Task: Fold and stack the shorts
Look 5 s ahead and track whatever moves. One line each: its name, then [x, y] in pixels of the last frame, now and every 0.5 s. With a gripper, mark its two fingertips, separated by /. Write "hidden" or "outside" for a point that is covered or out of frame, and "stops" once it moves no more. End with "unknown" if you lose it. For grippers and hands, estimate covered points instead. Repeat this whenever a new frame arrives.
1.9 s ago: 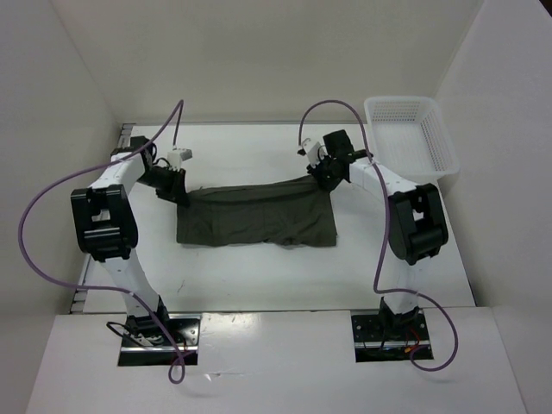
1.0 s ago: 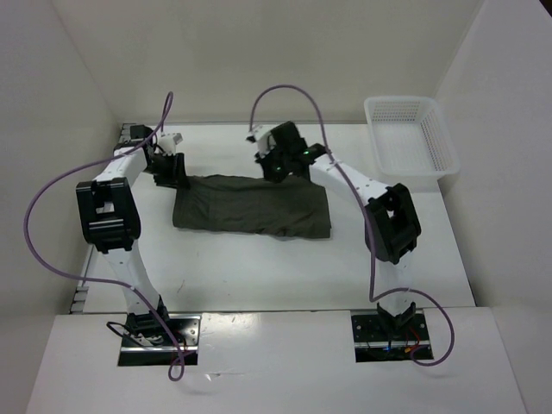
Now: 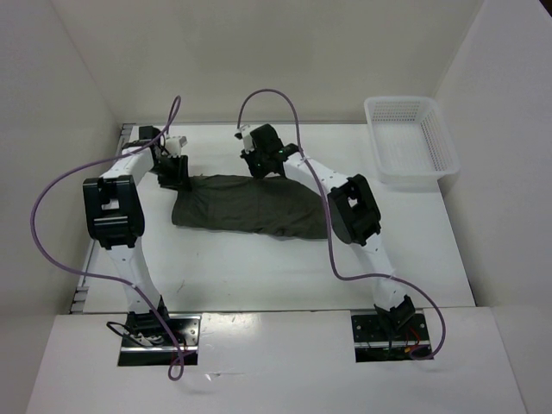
dark olive shorts: [253, 205] [253, 205] [253, 205] [253, 205] [253, 205] [273, 201] [289, 191] [281, 190] [270, 195] [267, 197] [260, 197]
robot's left gripper: [182, 190]/[192, 189] [178, 188]/[199, 187] [175, 177]/[196, 178] [178, 209]/[199, 207] [180, 211]/[198, 208] [192, 211]/[210, 207] [223, 211]/[239, 210] [238, 210]/[247, 210] [238, 210]/[250, 210] [235, 207]/[249, 207] [215, 196]/[233, 197]
robot's right gripper: [252, 174]/[252, 174] [256, 168]/[267, 162] [306, 180]/[329, 178] [309, 196]/[329, 197] [308, 204]/[308, 204] [331, 190]/[331, 190] [340, 163]/[340, 163] [270, 166]/[270, 166] [243, 186]/[249, 185] [223, 197]/[239, 192] [232, 187]/[245, 178]

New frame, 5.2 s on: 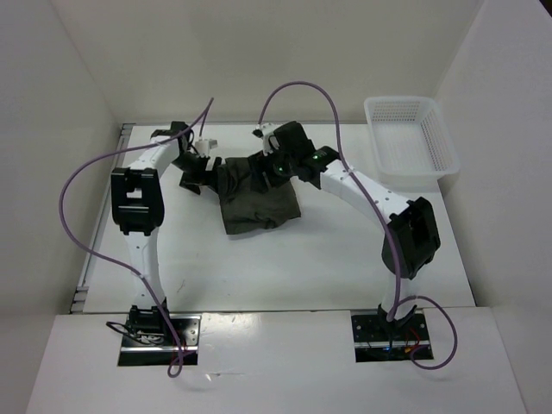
robot's left gripper: [202, 193]/[221, 194] [186, 166]/[207, 167] [222, 167]/[236, 170] [217, 175]/[235, 177] [216, 159]/[235, 164] [235, 191]/[244, 198] [223, 231]/[231, 235] [217, 227]/[228, 232] [220, 180]/[236, 185] [227, 188]/[228, 188] [220, 195]/[226, 195]
robot's right gripper: [250, 188]/[266, 179] [252, 200]/[256, 197] [256, 221]/[256, 221] [256, 231]/[256, 231] [255, 233]/[256, 231] [278, 212]/[278, 212] [284, 221]/[284, 221] [282, 219]/[286, 218] [276, 163]/[295, 162] [280, 175]/[283, 175] [281, 173]/[285, 173]

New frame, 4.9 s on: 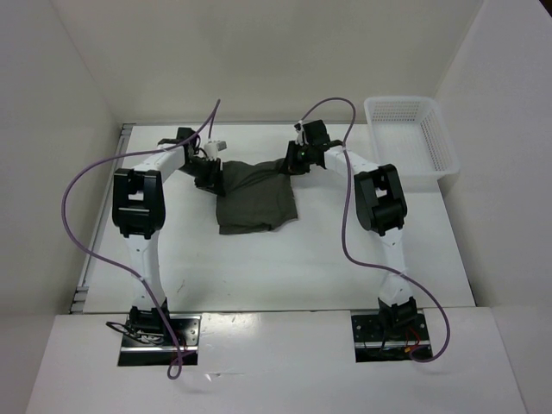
robot's left gripper: [223, 195]/[223, 195] [205, 180]/[217, 181] [241, 165]/[247, 166] [233, 168]/[239, 169] [232, 173]/[239, 174] [231, 169]/[246, 170] [223, 175]/[239, 176] [224, 171]/[241, 172] [230, 171]/[236, 171] [235, 174]/[238, 174] [228, 175]/[244, 175]
robot's right gripper: [281, 173]/[283, 173] [283, 167]/[295, 168] [289, 142]/[289, 142] [281, 169]/[281, 169] [278, 167]/[281, 167] [269, 170]/[290, 168] [285, 208]/[298, 208] [284, 212]/[301, 214] [290, 212]/[290, 212] [296, 225]/[296, 225] [289, 225]/[306, 224]

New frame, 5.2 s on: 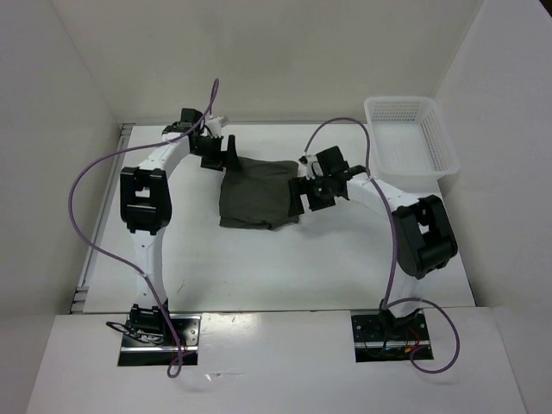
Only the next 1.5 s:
robot's left gripper: [224, 169]/[241, 169] [152, 147]/[176, 143] [119, 202]/[145, 193] [119, 214]/[145, 206]
robot's right gripper: [290, 214]/[311, 209] [334, 189]/[359, 184] [366, 198]/[397, 194] [375, 200]/[408, 198]

